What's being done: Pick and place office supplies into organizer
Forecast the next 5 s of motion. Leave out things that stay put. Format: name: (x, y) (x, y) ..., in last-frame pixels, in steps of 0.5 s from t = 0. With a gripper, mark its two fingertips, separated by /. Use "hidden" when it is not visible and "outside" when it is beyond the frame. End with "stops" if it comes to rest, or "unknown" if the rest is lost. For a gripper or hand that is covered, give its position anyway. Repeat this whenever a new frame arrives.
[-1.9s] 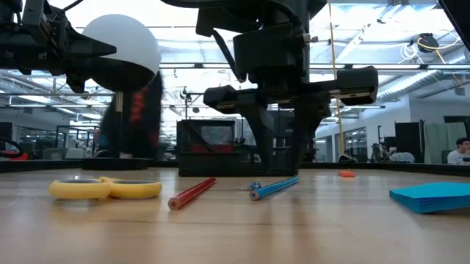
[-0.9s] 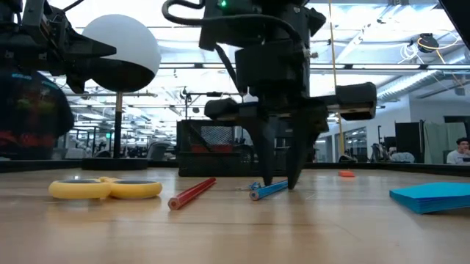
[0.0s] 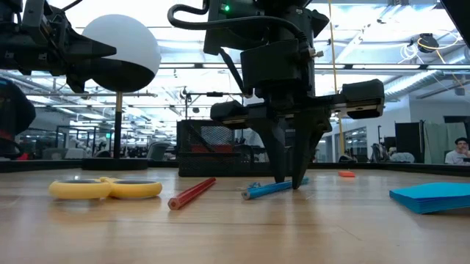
blue pencil: (275, 188) (277, 188) (280, 188) (281, 188) (283, 188) (284, 188) (284, 188) (285, 188) (285, 188) (291, 187) (291, 186)
robot's right gripper: (306, 184)/(295, 184) (303, 184)/(295, 184) (299, 184)/(295, 184) (296, 184)/(294, 184) (295, 184)/(295, 184) (298, 184)/(297, 184) (303, 184)/(290, 184) (297, 184)/(293, 184) (298, 184)/(296, 184) (298, 174)/(295, 174) (297, 172)/(296, 172)

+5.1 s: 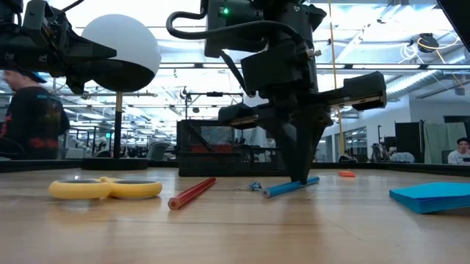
blue pencil: (291, 186) (277, 177) (261, 183) (261, 183) (261, 183) (261, 183) (259, 183) (258, 183) (257, 183) (257, 183) (255, 178)
blue binder clip: (252, 187) (246, 187) (234, 186) (234, 186) (234, 186) (234, 186) (231, 185) (226, 184) stops
robot's right gripper: (299, 172)/(298, 172) (285, 144)/(285, 144) (273, 138)/(265, 139) (273, 147)/(255, 147) (276, 172)/(258, 171) (275, 177)/(261, 177) (269, 177)/(266, 177) (270, 178)/(268, 178) (274, 178)/(271, 178) (270, 178)/(268, 178) (265, 167)/(263, 167)

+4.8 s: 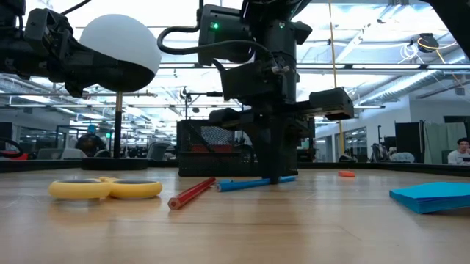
blue pencil: (256, 183) (254, 171) (246, 151) (220, 104) (190, 95) (132, 159) (64, 168) stops
robot's left gripper: (120, 73)/(117, 64) (120, 73)/(117, 64) (120, 73)/(117, 63) (120, 73)/(117, 63) (120, 73)/(117, 63) (120, 73)/(117, 63) (120, 76)/(116, 66) (110, 91)/(111, 84) (95, 94)/(102, 89) (62, 119)/(74, 120) (50, 120)/(64, 123)
robot's right gripper: (268, 173)/(266, 173) (271, 165)/(269, 165) (258, 142)/(256, 142) (232, 104)/(230, 105) (205, 78)/(205, 78) (196, 75)/(196, 75) (195, 73)/(195, 73) (195, 73)/(195, 73) (195, 92)/(195, 92) (201, 104)/(201, 104) (195, 97)/(195, 97)

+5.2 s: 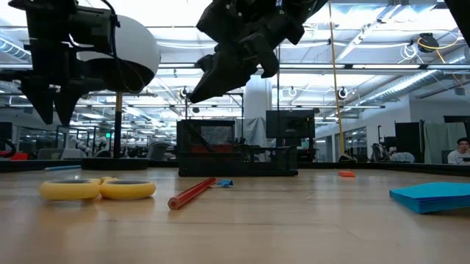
robot's left gripper: (51, 123)/(66, 126) (49, 143)/(65, 145) (48, 151)/(65, 153) (47, 158)/(63, 160) (46, 166)/(63, 168) (46, 167)/(63, 169) (43, 173)/(60, 175) (45, 173)/(59, 175) (50, 174)/(56, 174) stops
robot's right gripper: (193, 95)/(193, 95) (190, 91)/(190, 91) (188, 90)/(188, 90) (188, 90)/(188, 90) (186, 87)/(186, 87) (185, 85)/(185, 85) (184, 85)/(184, 85) (184, 85)/(184, 85) (180, 79)/(180, 79) stops

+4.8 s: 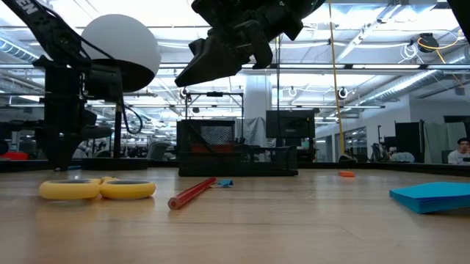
blue pencil: (68, 168) (69, 168) (70, 169) (77, 171) (78, 172) (78, 172) (79, 171) (80, 171) (82, 169) (89, 160) (108, 140)
robot's left gripper: (50, 175)/(56, 175) (45, 176)/(51, 176) (51, 170)/(57, 170) (35, 170)/(41, 170) (44, 172)/(50, 172) (39, 182)/(44, 182) (42, 181)/(43, 181) (50, 175)/(50, 175) (52, 172)/(52, 172) (63, 163)/(63, 163) (83, 146)/(83, 146)
robot's right gripper: (180, 78)/(180, 78) (180, 78)/(180, 78) (180, 78)/(180, 78) (180, 78)/(180, 78) (179, 78)/(179, 78) (179, 78)/(179, 78) (179, 78)/(179, 78) (179, 77)/(179, 77) (178, 77)/(178, 77) (178, 77)/(178, 77) (184, 61)/(184, 61)

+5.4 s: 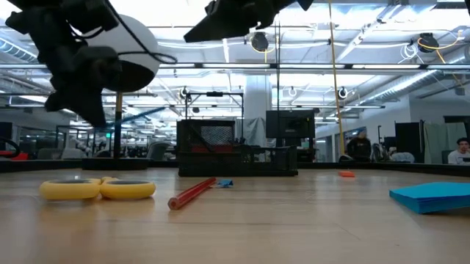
blue pencil: (131, 119) (147, 95) (165, 67) (178, 34) (178, 22) (176, 18) (176, 16) (176, 13) stops
robot's left gripper: (105, 126)/(105, 126) (129, 103)/(129, 103) (148, 82)/(148, 82) (164, 54)/(164, 54) (168, 43)/(168, 43) (170, 36)/(170, 36) (170, 34)/(170, 34) (171, 27)/(171, 27) stops
robot's right gripper: (189, 38)/(189, 38) (196, 30)/(196, 30) (205, 16)/(205, 16) (213, 22)/(213, 22) (212, 20)/(215, 27) outside/(208, 9) outside/(196, 6) outside outside outside outside

